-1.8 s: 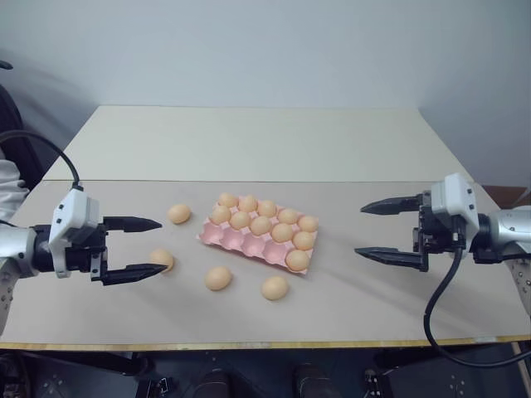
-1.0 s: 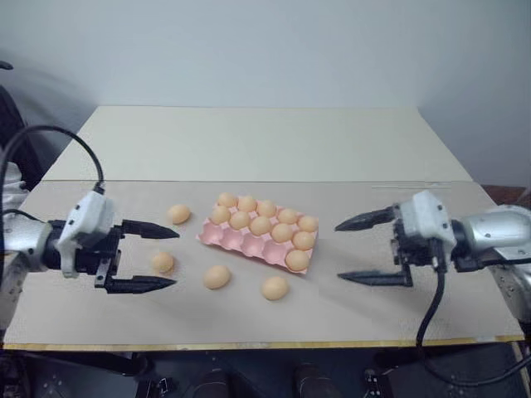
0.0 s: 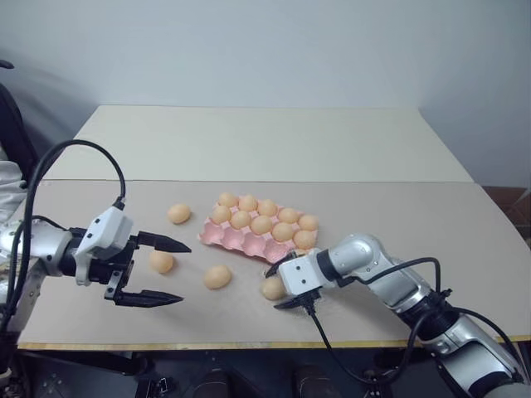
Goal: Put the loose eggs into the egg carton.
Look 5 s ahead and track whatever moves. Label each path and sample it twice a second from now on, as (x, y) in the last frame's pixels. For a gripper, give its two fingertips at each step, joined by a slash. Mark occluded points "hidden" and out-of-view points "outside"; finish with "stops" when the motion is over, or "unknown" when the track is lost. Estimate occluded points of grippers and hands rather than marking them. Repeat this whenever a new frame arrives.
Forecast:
light brown egg: (275, 288) (265, 260) (271, 254) (275, 250) (275, 250) (276, 250) (278, 250) (280, 250) (280, 250) (277, 250) (276, 250)
light brown egg: (217, 278) (217, 278) (217, 278) (217, 278) (217, 278) (218, 275) (223, 260) (228, 246) (245, 239) (253, 241) (253, 242)
left gripper: (192, 250)/(183, 298) (190, 228)/(187, 275) (188, 222)/(187, 267) (179, 221)/(178, 265) (166, 229)/(165, 272) (175, 236)/(174, 277) (198, 232)/(201, 267) (221, 228)/(228, 257) (249, 223)/(253, 250) (225, 205)/(228, 239) (153, 208)/(162, 247)
right gripper: (265, 275)/(274, 307) (258, 249)/(259, 272) (270, 228)/(269, 262) (301, 215)/(299, 256) (339, 213)/(336, 256) (342, 214)/(339, 258) (342, 215)/(340, 260) (342, 217)/(340, 263) (343, 217)/(341, 264) (344, 212)/(341, 259) (348, 210)/(344, 254)

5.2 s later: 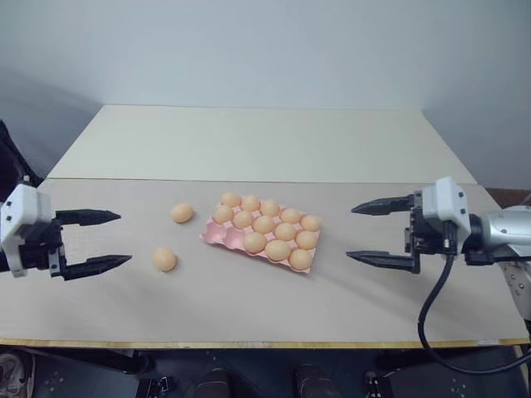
light brown egg: (164, 260) (163, 260) (162, 260) (169, 255) (212, 242) (238, 235) stops
left gripper: (121, 216)/(133, 256) (140, 228)/(150, 261) (162, 240)/(171, 264) (183, 240)/(190, 261) (223, 219)/(230, 248) (235, 209)/(243, 241) (169, 212)/(184, 246) (117, 214)/(139, 249) (130, 190)/(155, 217) (169, 194)/(191, 211) (187, 202)/(205, 216)
right gripper: (351, 211)/(346, 253) (351, 211)/(347, 255) (350, 211)/(347, 256) (350, 211)/(347, 256) (351, 210)/(345, 256) (352, 209)/(345, 254) (357, 210)/(349, 253) (361, 211)/(352, 250) (361, 206)/(351, 249) stops

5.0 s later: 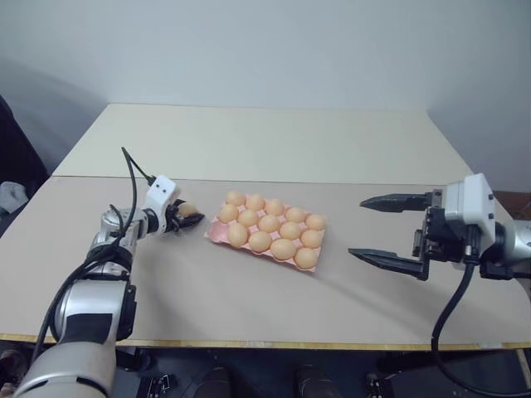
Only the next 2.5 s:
light brown egg: (186, 212) (181, 198) (217, 218) (216, 223) (215, 227) (215, 230)
left gripper: (187, 202)/(205, 216) (184, 188)/(200, 200) (231, 210)/(236, 224) (201, 217)/(205, 241) (170, 224)/(174, 258) (151, 228)/(158, 268)

